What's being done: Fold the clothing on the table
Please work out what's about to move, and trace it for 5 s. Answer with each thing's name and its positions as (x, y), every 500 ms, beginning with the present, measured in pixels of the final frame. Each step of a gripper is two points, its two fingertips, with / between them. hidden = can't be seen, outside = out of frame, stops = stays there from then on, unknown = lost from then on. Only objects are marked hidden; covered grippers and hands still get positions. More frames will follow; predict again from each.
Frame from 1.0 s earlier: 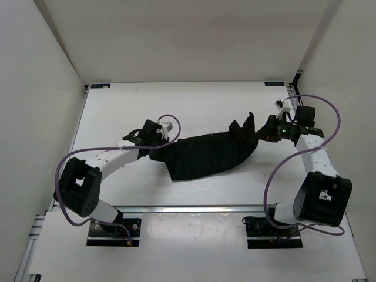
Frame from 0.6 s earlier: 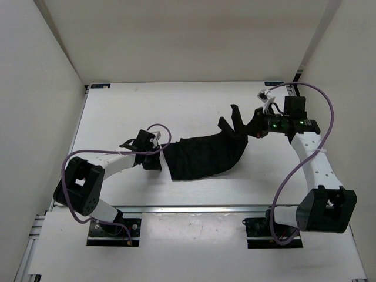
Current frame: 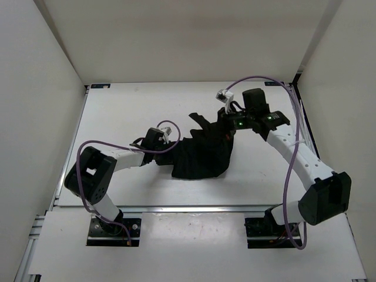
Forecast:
black pleated skirt: (203, 153) (199, 155) (198, 155) (198, 155) (197, 156) (198, 156) (198, 157) (198, 157) (200, 156) (198, 159) (201, 154)
robot's left gripper: (176, 163)/(176, 163) (178, 163)/(178, 163) (168, 162)/(168, 162) (177, 132)/(177, 132) (211, 151)/(211, 151) (190, 170)/(190, 170) (185, 162)/(185, 162) (196, 165)/(196, 165) (195, 175)/(195, 175) (188, 185)/(188, 185) (189, 155)/(189, 155)
robot's right gripper: (208, 135)/(208, 135) (183, 145)/(183, 145) (182, 144)/(191, 136) (221, 135)/(221, 135) (217, 151)/(217, 151) (210, 151)/(210, 151) (204, 162)/(204, 162) (208, 172)/(208, 172) (208, 156)/(208, 156) (210, 173)/(210, 173) (212, 152)/(212, 152)

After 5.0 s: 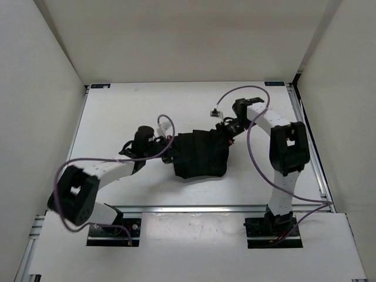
robot's left gripper: (189, 159)/(189, 159) (190, 155)/(190, 155) (190, 137)/(190, 137) (184, 159)/(184, 159) (193, 157)/(193, 157) (183, 181)/(183, 181) (158, 143)/(173, 141) (139, 160)/(155, 159) (117, 173)/(137, 170) (115, 177)/(135, 175) (126, 164)/(145, 164)
robot's right gripper: (212, 154)/(212, 154) (210, 152)/(210, 152) (213, 138)/(213, 138) (190, 154)/(190, 154) (200, 150)/(200, 150) (214, 156)/(214, 156) (226, 161)/(236, 157) (217, 163)/(217, 163) (183, 168)/(183, 168) (177, 165)/(177, 165) (202, 134)/(213, 122)

